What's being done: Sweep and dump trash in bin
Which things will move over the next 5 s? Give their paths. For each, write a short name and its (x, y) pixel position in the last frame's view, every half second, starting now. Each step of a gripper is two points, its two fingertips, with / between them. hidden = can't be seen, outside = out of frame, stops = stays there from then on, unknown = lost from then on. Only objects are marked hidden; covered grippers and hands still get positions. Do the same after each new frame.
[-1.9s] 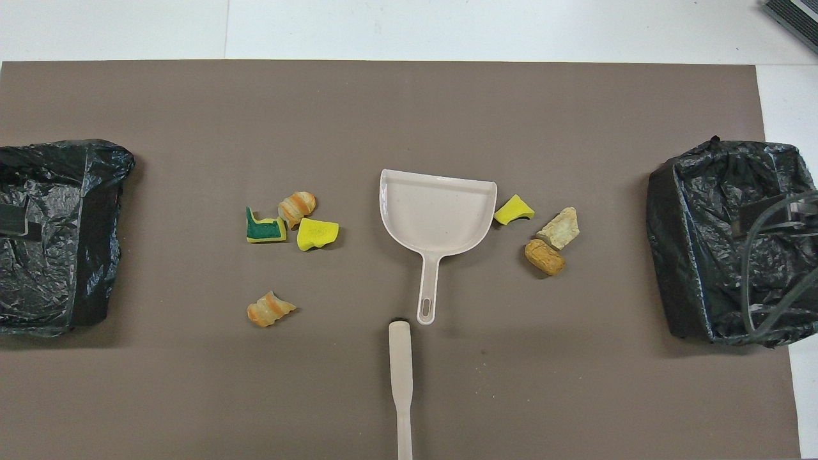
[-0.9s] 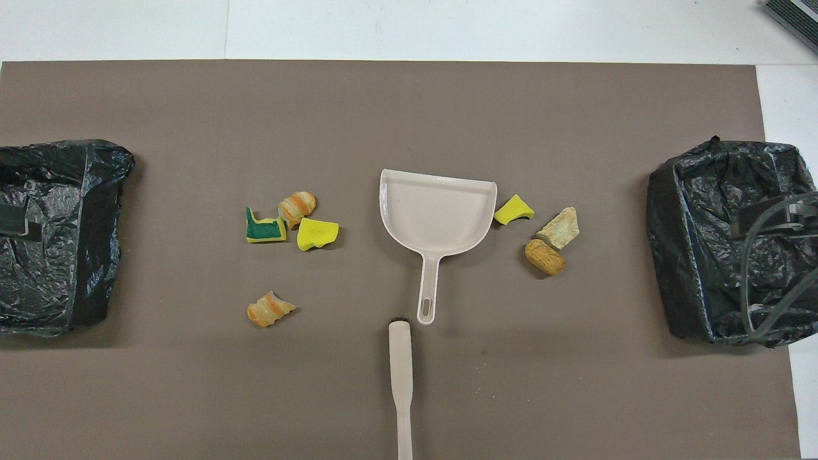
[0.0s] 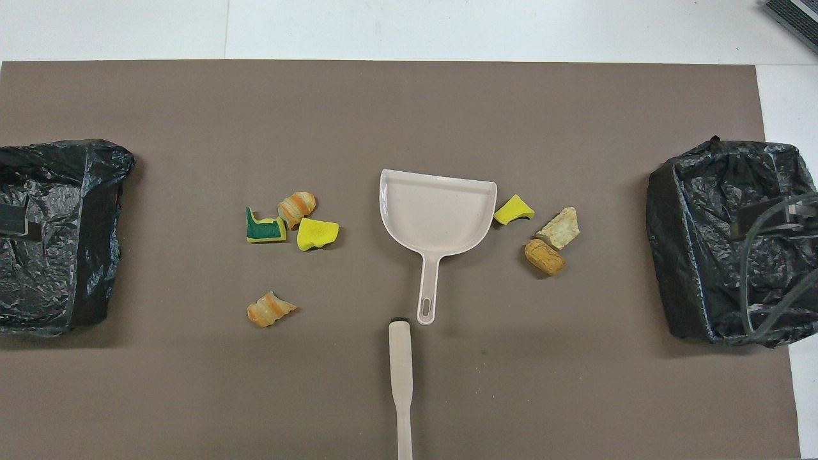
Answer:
robot's left gripper: (31, 232)/outside (31, 232)/outside (31, 232)/outside (31, 232)/outside (31, 232)/outside (28, 234)/outside (71, 256)/outside (192, 299)/(121, 296) (315, 365)/(254, 359) (380, 408)/(326, 398) (413, 420)/(363, 411)
robot's right gripper: (815, 234)/(739, 230) (814, 235)/(738, 231) (813, 235)/(737, 231) (810, 240)/(734, 236) (781, 241)/(709, 240) (712, 223)/(645, 227) (636, 211)/(574, 211) (588, 214)/(528, 213) (565, 221)/(505, 221) (552, 229)/(493, 230) (493, 241)/(440, 242)

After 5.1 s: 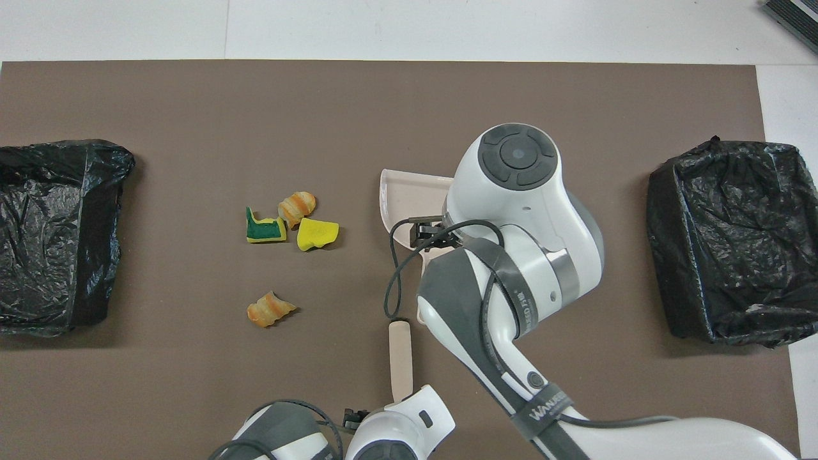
beige dustpan: (436, 227) (436, 228) (436, 229) (432, 229) (426, 223) (434, 216) (458, 230) (460, 246) (456, 254) (450, 256) (446, 256)
beige hand brush: (401, 390) (401, 390) (401, 390) (396, 393) (371, 395) (302, 368) (200, 316) (214, 290) (247, 271) (301, 270) (353, 289)
green and yellow sponge piece: (265, 227) (265, 227) (265, 227) (265, 227) (265, 227) (265, 227) (265, 227) (265, 227) (282, 225) (332, 225) (389, 243)
yellow sponge piece: (317, 234) (317, 234) (317, 234) (317, 234) (317, 234) (317, 234) (317, 234) (317, 234) (324, 234) (369, 234) (424, 245)
striped croissant piece: (297, 207) (297, 207) (297, 207) (297, 207) (297, 207) (297, 207) (297, 207) (297, 207) (304, 202) (326, 193) (334, 190)
robot's left gripper: (416, 426)/(367, 416) (426, 436)/(377, 426) (412, 432)/(386, 427) (397, 437)/(384, 434) (373, 452)/(359, 450) (298, 423)/(283, 421) (195, 349)/(180, 350) (205, 313)/(191, 318) (268, 303)/(255, 306) (307, 301)/(294, 301) (357, 323)/(345, 322)
robot's right gripper: (482, 244)/(429, 245) (457, 270)/(413, 272) (451, 286)/(422, 287) (444, 287)/(428, 288) (467, 276)/(451, 282) (499, 255)/(489, 269) (532, 240)/(528, 257) (529, 235)/(530, 252) (523, 235)/(525, 252) (518, 236)/(520, 253) (515, 238)/(517, 254)

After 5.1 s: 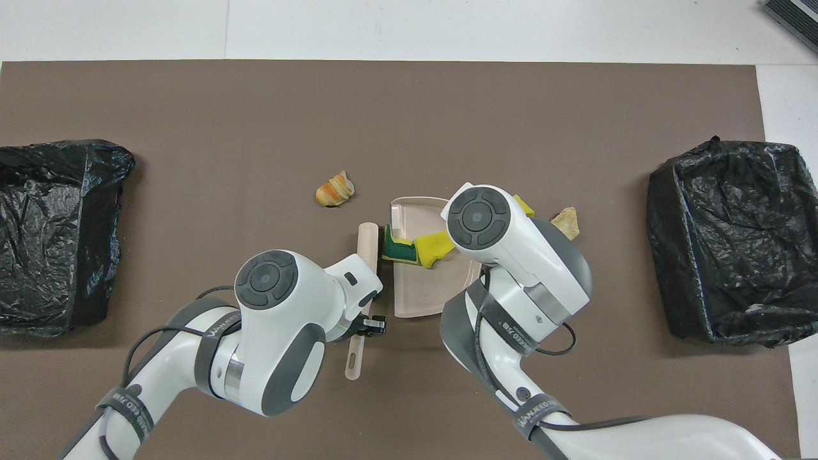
beige hand brush: (364, 294) (333, 296) (251, 330) (247, 342) (287, 328) (335, 312) (379, 309) (347, 270) (283, 207) (305, 220) (327, 235)
striped croissant piece: (335, 190) (335, 190) (335, 190) (335, 190) (335, 190) (335, 190) (335, 190) (335, 190) (335, 191) (342, 197) (350, 206)
striped croissant piece: hidden hidden (270, 309) (270, 309) (309, 295) (362, 279) (405, 276) stops
robot's left gripper: (367, 329)/(355, 328) (341, 331)/(328, 333) (279, 355)/(266, 363) (277, 367)/(265, 376) (317, 353)/(306, 360) (355, 341)/(343, 345) (398, 343)/(385, 345) (341, 315)/(328, 314) (269, 243)/(257, 238) (295, 242)/(284, 237) (318, 272)/(307, 268)

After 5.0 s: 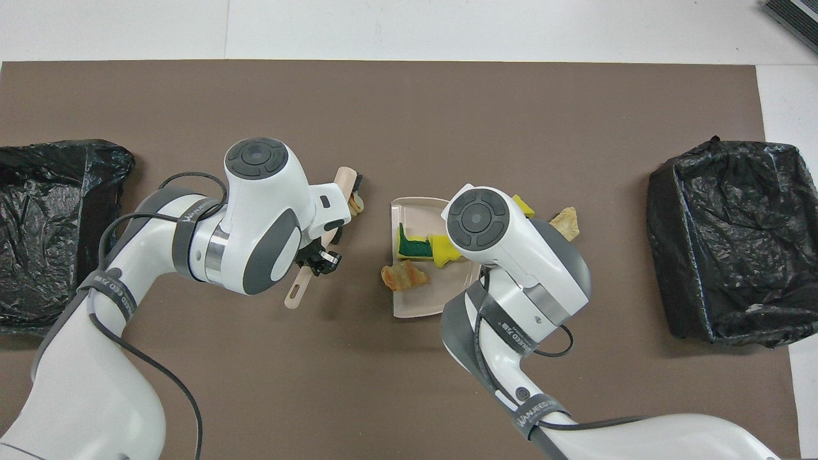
beige dustpan: (445, 256) (445, 256) (445, 256) (449, 251) (478, 241) (524, 231) (596, 233) (696, 235) (783, 219) (812, 222) (802, 233)
beige hand brush: (325, 233) (344, 259) (356, 279) (351, 308) (366, 338) (407, 367) stops
green and yellow sponge piece: (414, 245) (421, 253) (434, 266) (443, 268) (473, 258) (523, 247) (603, 249) (703, 254) (788, 238) (812, 239) (783, 262)
yellow sponge piece: (446, 249) (450, 254) (456, 262) (461, 262) (491, 250) (540, 237) (618, 236) (718, 241) (800, 226) hidden (803, 247)
striped croissant piece: (348, 202) (377, 235) (400, 255) (414, 260) (441, 251) (484, 242) (559, 248) (656, 247) (746, 230) (777, 232) (748, 240)
striped croissant piece: (404, 276) (409, 282) (417, 293) (422, 293) (451, 285) (500, 278) (580, 285) (676, 287) (762, 270) (788, 271) (757, 291)
robot's left gripper: (317, 270)/(306, 265) (365, 322)/(354, 317) (366, 326)/(354, 322) (360, 335)/(346, 336) (379, 376)/(365, 378) (431, 406)/(417, 408) (423, 416)/(410, 417) (421, 409)/(408, 411) (427, 388)/(380, 397) (384, 318)/(335, 335) (304, 278)/(255, 295)
robot's right gripper: (513, 240)/(515, 256) (513, 240)/(515, 256) (514, 240)/(515, 256) (517, 238)/(518, 254) (538, 223)/(539, 239) (594, 203)/(598, 221) (680, 194)/(687, 212) (786, 204)/(793, 223) outside outside outside

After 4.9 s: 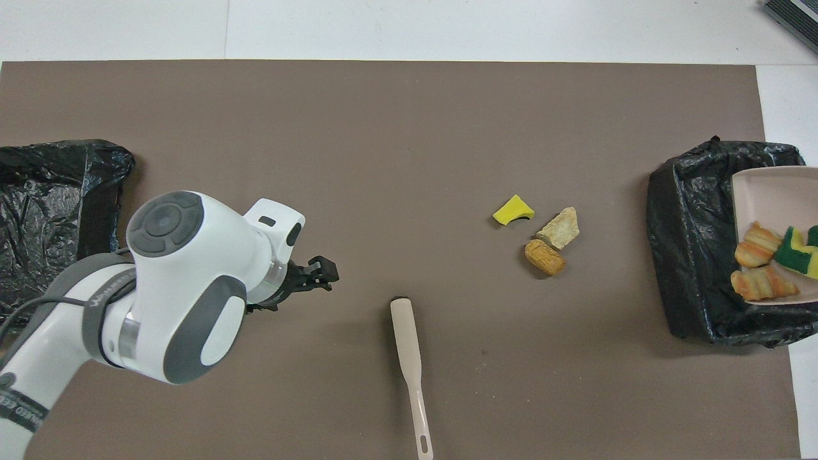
beige dustpan: (800, 234) (808, 231) (812, 230) (813, 229) (773, 219) (699, 194) (624, 173) (546, 162) (474, 168) (431, 180) (417, 183)
green and yellow sponge piece: (796, 254) (735, 290) (739, 293) (739, 293) (739, 293) (739, 293) hidden (739, 293) stops
yellow sponge piece: (814, 244) (761, 258) (760, 257) (775, 254) hidden (778, 254) hidden (778, 254) stops
striped croissant piece: (758, 244) (712, 226) (717, 227) (717, 227) hidden hidden hidden (717, 227) stops
striped croissant piece: (763, 284) (734, 315) stops
robot's left gripper: (324, 283)/(275, 302) (229, 266)/(179, 274) (165, 270)/(109, 271) (104, 261)/(35, 262) (69, 277)/outside (64, 280)/outside stops
robot's right gripper: outside outside outside outside outside (806, 199)/(802, 219) (698, 208)/(686, 224) (598, 221)/(583, 231) (507, 234)/(491, 240) (436, 243)/(420, 243) (433, 237)/(400, 236)

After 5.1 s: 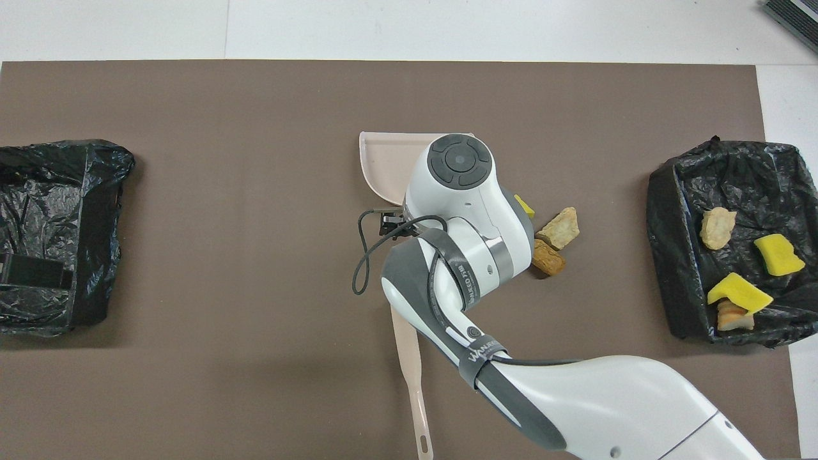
beige hand brush: (410, 372) (410, 372) (410, 372) (410, 372) (410, 372) (411, 372) (414, 372) (439, 371) (495, 353) (564, 310) (610, 275)
robot's left gripper: (62, 279)/outside (62, 279)/outside (62, 279)/outside (62, 279)/outside (62, 279)/outside (67, 272)/outside (112, 213)/(38, 208) (223, 176)/(160, 163) (351, 173)/(296, 169) (422, 209)/(371, 204) (437, 239)/(390, 231)
robot's right gripper: (437, 235)/(396, 234) (454, 231)/(403, 229) (476, 283)/(422, 283) (463, 358)/(410, 362) (457, 392)/(407, 401) (443, 407)/(406, 414) (431, 410)/(418, 412) (445, 416)/(432, 418) (501, 402)/(486, 401) (581, 352)/(566, 352) (633, 309)/(618, 310)

